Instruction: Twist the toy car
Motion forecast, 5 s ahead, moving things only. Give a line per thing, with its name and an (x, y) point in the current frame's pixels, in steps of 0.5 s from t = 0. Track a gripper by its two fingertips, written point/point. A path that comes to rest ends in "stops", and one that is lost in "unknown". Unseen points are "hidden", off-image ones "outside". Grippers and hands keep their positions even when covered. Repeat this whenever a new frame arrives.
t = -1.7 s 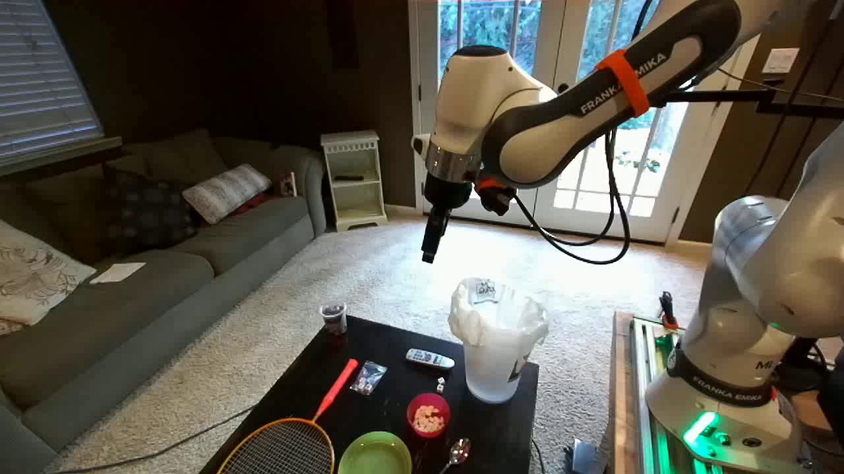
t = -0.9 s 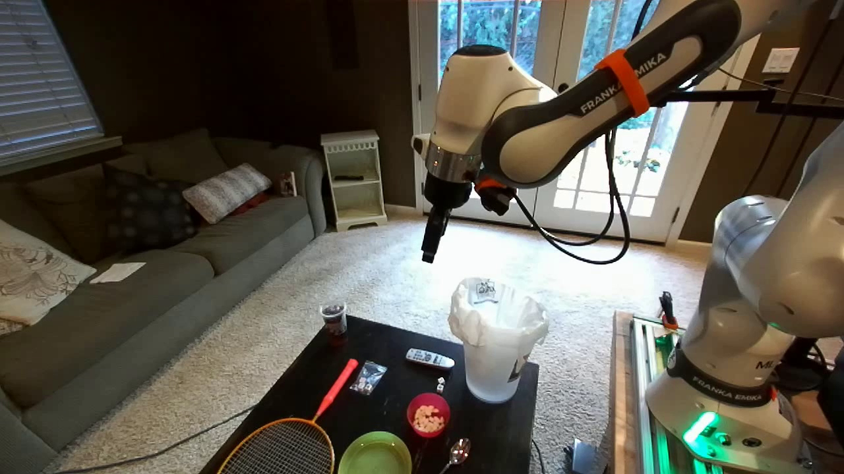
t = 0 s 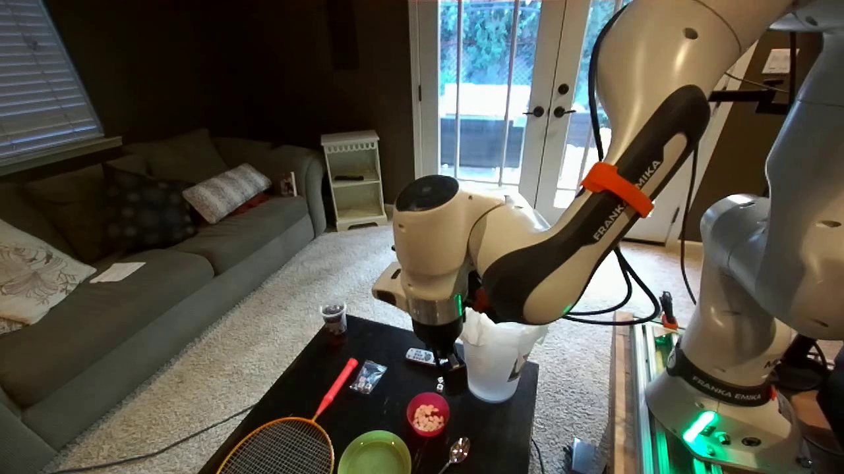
gripper: (431, 346)/(449, 388) (431, 381)/(463, 417) (431, 401)/(465, 435) (436, 412)/(472, 443) outside outside outside outside outside outside outside

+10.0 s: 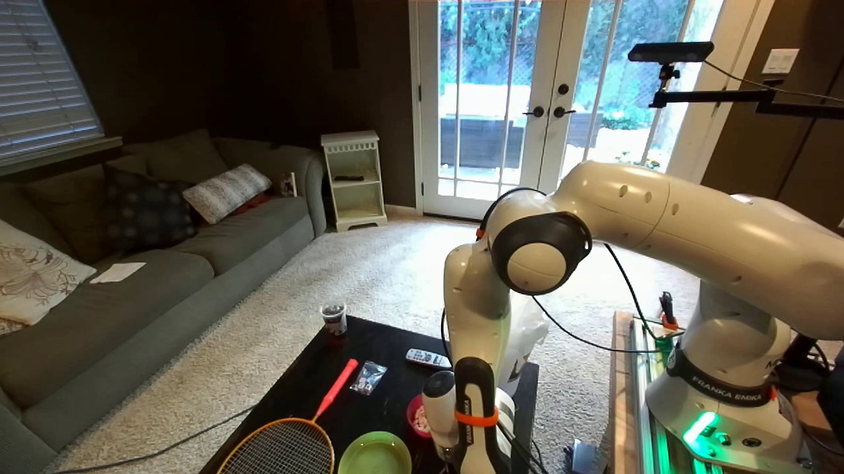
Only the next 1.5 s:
gripper: outside (472, 472)/outside (461, 457)/outside (467, 446)/outside

